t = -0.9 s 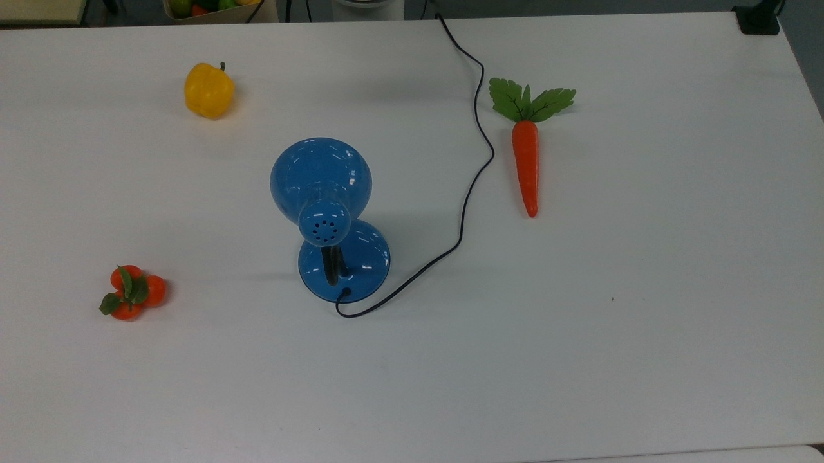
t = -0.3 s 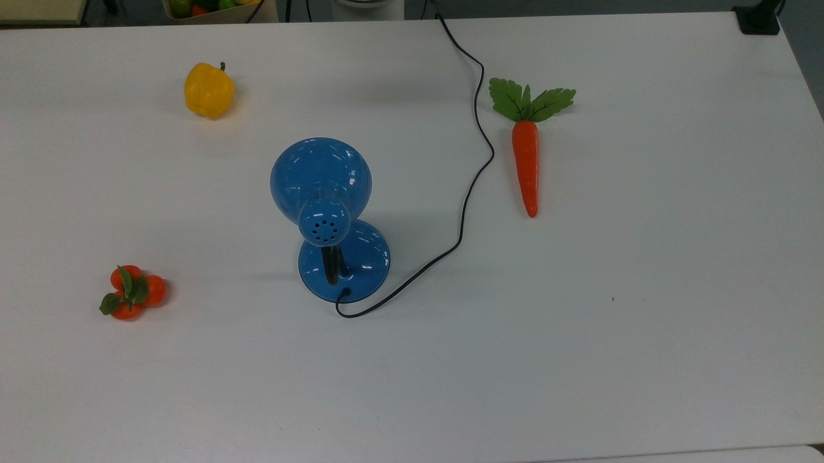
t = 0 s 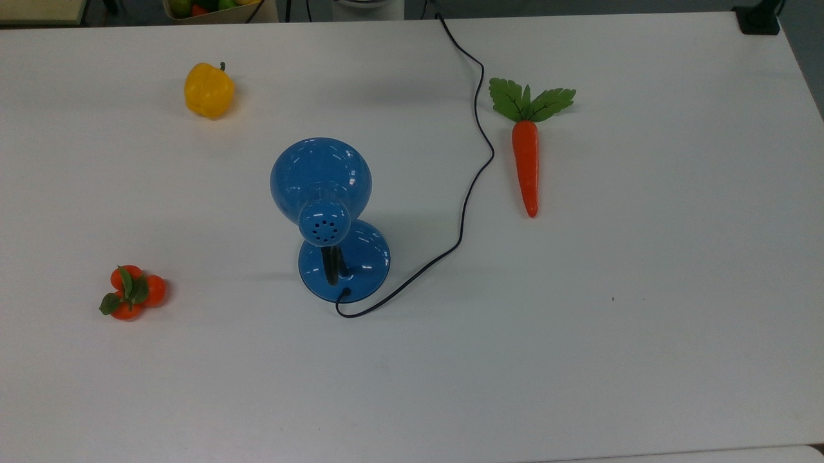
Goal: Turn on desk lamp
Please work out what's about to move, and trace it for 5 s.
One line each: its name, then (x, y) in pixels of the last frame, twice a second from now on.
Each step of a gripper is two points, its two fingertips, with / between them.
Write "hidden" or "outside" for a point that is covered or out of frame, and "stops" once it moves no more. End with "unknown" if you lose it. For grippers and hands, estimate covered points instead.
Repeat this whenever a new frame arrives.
black robot gripper: outside outside outside outside (313, 100)/(319, 100) (319, 152)/(325, 152) (323, 196)/(328, 196) (330, 218)/(335, 218) (334, 226)/(339, 226) stops

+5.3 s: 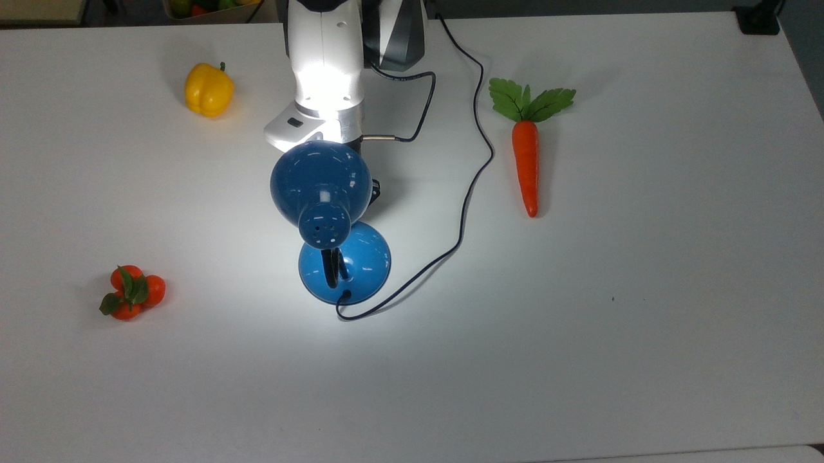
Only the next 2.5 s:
black robot gripper: (336, 234)/(341, 234) (336, 225)/(341, 225) (330, 158)/(335, 158) (321, 90)/(327, 90) (314, 46)/(321, 46) (312, 26)/(319, 26)

